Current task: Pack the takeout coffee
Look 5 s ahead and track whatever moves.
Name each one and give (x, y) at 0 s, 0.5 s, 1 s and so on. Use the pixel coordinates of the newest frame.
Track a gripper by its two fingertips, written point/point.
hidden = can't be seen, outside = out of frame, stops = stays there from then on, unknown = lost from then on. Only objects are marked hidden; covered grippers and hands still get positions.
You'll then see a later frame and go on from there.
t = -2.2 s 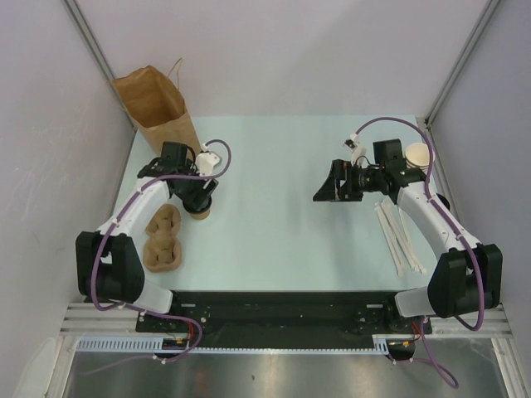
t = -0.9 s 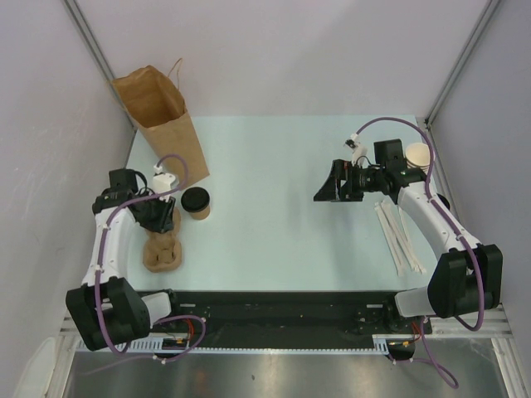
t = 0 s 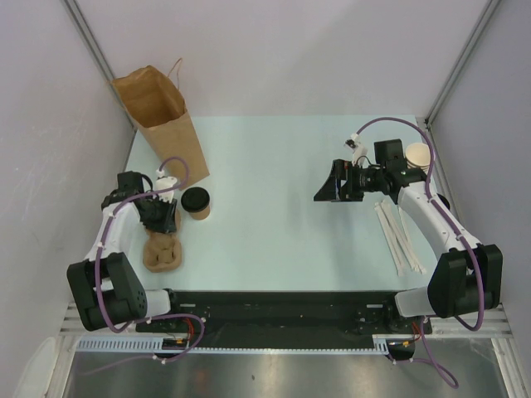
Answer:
brown pulp cup carrier: (163, 238) (163, 238) (160, 236) (161, 236) (160, 234) (170, 230) (181, 226) (190, 222) (192, 220) (195, 219) (209, 217)
brown pulp cup carrier: (163, 237) (162, 237) (159, 235) (160, 235) (159, 233) (168, 229) (177, 226) (186, 222) (187, 220) (189, 220) (193, 220)
robot's left gripper: (171, 228)/(176, 230) (172, 229)/(172, 229) (168, 226)/(168, 226) (170, 226)/(170, 226) (166, 221)/(166, 221) (164, 213)/(164, 213) (178, 208)/(178, 208) (196, 213)/(196, 213) (198, 212)/(198, 212) stops
robot's right gripper: (315, 198)/(331, 199) (315, 198)/(331, 199) (315, 198)/(330, 199) (315, 198)/(330, 199) (315, 198)/(330, 199) (282, 203)/(292, 202) (224, 186)/(228, 185) (201, 199)/(204, 198) (202, 199)/(205, 198) stops

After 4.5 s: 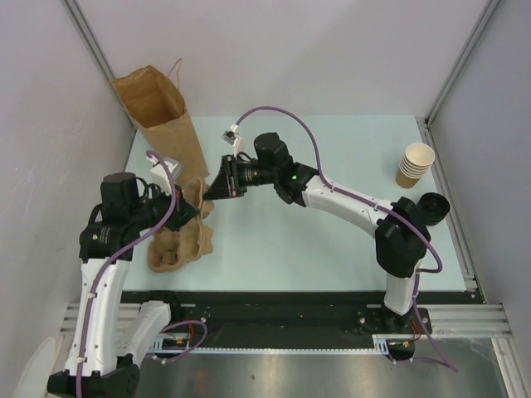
brown pulp cup carrier: (195, 219) (211, 217) (231, 212) (238, 208) (240, 207) (238, 212) (222, 225) (226, 237) (237, 240) (244, 240) (244, 240)
brown pulp cup carrier: (189, 220) (193, 221) (166, 233) (156, 236) (159, 238) (164, 238) stops
robot's left gripper: (199, 210)/(199, 210) (200, 211)/(200, 211) (170, 214)/(170, 214) (163, 223)/(163, 223) (169, 228)/(169, 228) (172, 226)/(173, 227) (160, 212)/(180, 219) (161, 211)/(183, 219) (161, 196)/(189, 208) (150, 112)/(177, 130) (171, 126)/(179, 132)
robot's right gripper: (204, 197)/(205, 197) (206, 198)/(206, 198) (227, 193)/(227, 193) (233, 189)/(233, 189) (236, 187)/(236, 187) (235, 192)/(235, 192) (222, 202)/(222, 202) (227, 215)/(227, 215) (246, 213)/(251, 217) (276, 187)/(288, 192) (320, 168)/(334, 172)

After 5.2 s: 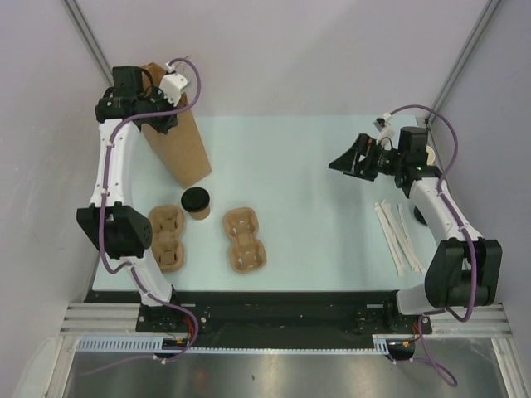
brown paper bag: (169, 127) (228, 136) (263, 163) (289, 192) (290, 189) (293, 189) (294, 189) (295, 186) (306, 183) (320, 193) (311, 200)
robot's left gripper: (178, 123)/(178, 123) (252, 117)/(252, 117) (298, 198)/(298, 198) (288, 241)/(288, 241) (296, 233)/(295, 240) (313, 191)/(308, 228) (246, 130)/(261, 163) (202, 159)/(222, 175) (221, 187)/(238, 200) (233, 201)/(245, 213) (235, 208)/(242, 215)
robot's right gripper: (329, 166)/(343, 171) (358, 156)/(373, 161) (407, 125)/(430, 125) (388, 128)/(413, 113) (335, 110)/(358, 90) (310, 119)/(326, 94) (294, 140)/(303, 114) (297, 130)/(297, 130) (311, 126)/(311, 126) (314, 133)/(314, 133) (314, 141)/(314, 141)

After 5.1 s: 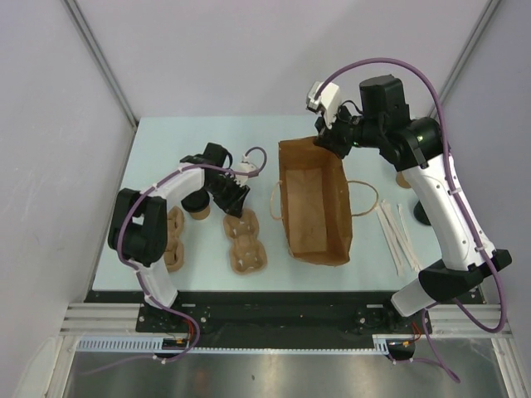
brown paper bag: (314, 201) (317, 204) (314, 204) (313, 205) (310, 206) (295, 210) (294, 210) (292, 211) (300, 220) (307, 224) (309, 222)
brown pulp cup carrier: (245, 240) (249, 239) (232, 185) (224, 111) (250, 90) (279, 144) (288, 171) (292, 199) (297, 229) (299, 238) (298, 242)
robot's left gripper: (236, 210)/(241, 217) (238, 217)/(239, 218) (209, 164)/(209, 164) (185, 100)/(185, 100) (204, 84)/(204, 84) (242, 131)/(242, 131) (280, 174)/(280, 174) (284, 187)/(284, 187) (299, 205)/(299, 205) (302, 215)/(302, 215) (303, 210)/(303, 217)
robot's right gripper: (314, 142)/(314, 142) (315, 146)/(315, 146) (320, 145)/(320, 145) (319, 147)/(319, 147) (317, 149)/(317, 149) (315, 150)/(315, 150) (311, 152)/(311, 152) (308, 155)/(308, 155) (307, 163)/(307, 163) (312, 163)/(312, 163) (314, 163)/(314, 163)

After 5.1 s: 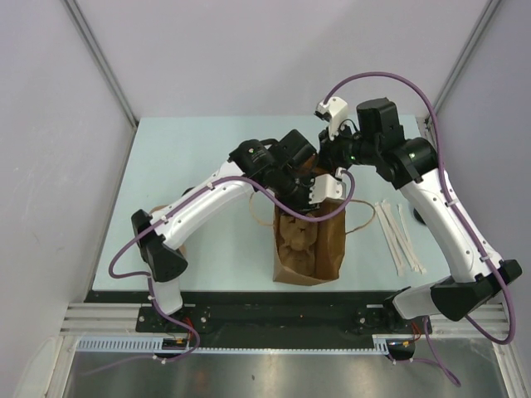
brown paper bag: (309, 221) (305, 219) (307, 220) (308, 219) (317, 226) (308, 234) (315, 236) (313, 225) (309, 219) stops
brown pulp cup carrier: (298, 242) (299, 240) (303, 241) (306, 241) (312, 244) (302, 252) (303, 248) (305, 244) stops
robot's left gripper: (303, 208)/(302, 218) (308, 173)/(309, 200) (242, 103)/(263, 136) (238, 159)/(257, 178) (220, 163)/(241, 177) (215, 174)/(236, 186) (214, 177)/(236, 188) (189, 179)/(214, 185) (180, 192)/(205, 196) (181, 198)/(206, 201) (184, 199)/(208, 202)
robot's right gripper: (314, 163)/(314, 163) (314, 162)/(314, 162) (323, 163)/(323, 163) (328, 167)/(328, 167) (335, 180)/(335, 180) (329, 187)/(329, 187) (324, 185)/(324, 185) (331, 174)/(331, 174) (339, 170)/(339, 170) stops

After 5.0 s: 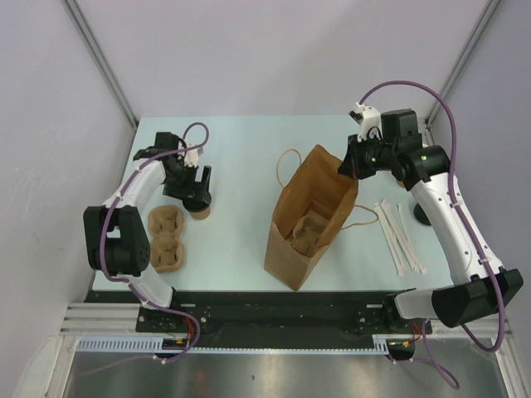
brown paper bag: (309, 219) (309, 219) (305, 218) (305, 218) (304, 218) (301, 218) (300, 217) (290, 217) (286, 218) (288, 217) (284, 199)
coffee cup with black lid: (197, 203) (197, 201) (197, 201) (194, 167) (252, 127) (314, 171) (299, 194) (284, 204) (277, 209) (272, 215) (262, 216)
brown pulp cup carrier: (304, 240) (304, 240) (302, 239) (302, 239) (302, 239) (300, 237) (300, 236) hidden hidden hidden (284, 216)
robot's left gripper: (184, 199)/(208, 202) (186, 197)/(206, 200) (187, 198)/(206, 200) (182, 162)/(203, 166) (236, 114)/(252, 137) (302, 158)/(310, 187) (296, 195)/(304, 220) (279, 179)/(288, 203) (274, 191)/(281, 215) (271, 198)/(277, 223) (260, 201)/(267, 226)
robot's right gripper: (340, 170)/(340, 170) (339, 170)/(339, 170) (335, 171)/(341, 170) (332, 168)/(344, 163) (332, 165)/(332, 165) (326, 165)/(326, 165) (326, 163)/(326, 163) (328, 193)/(341, 186) (321, 176)/(338, 159) (298, 178)/(304, 162) (297, 160)/(297, 160)

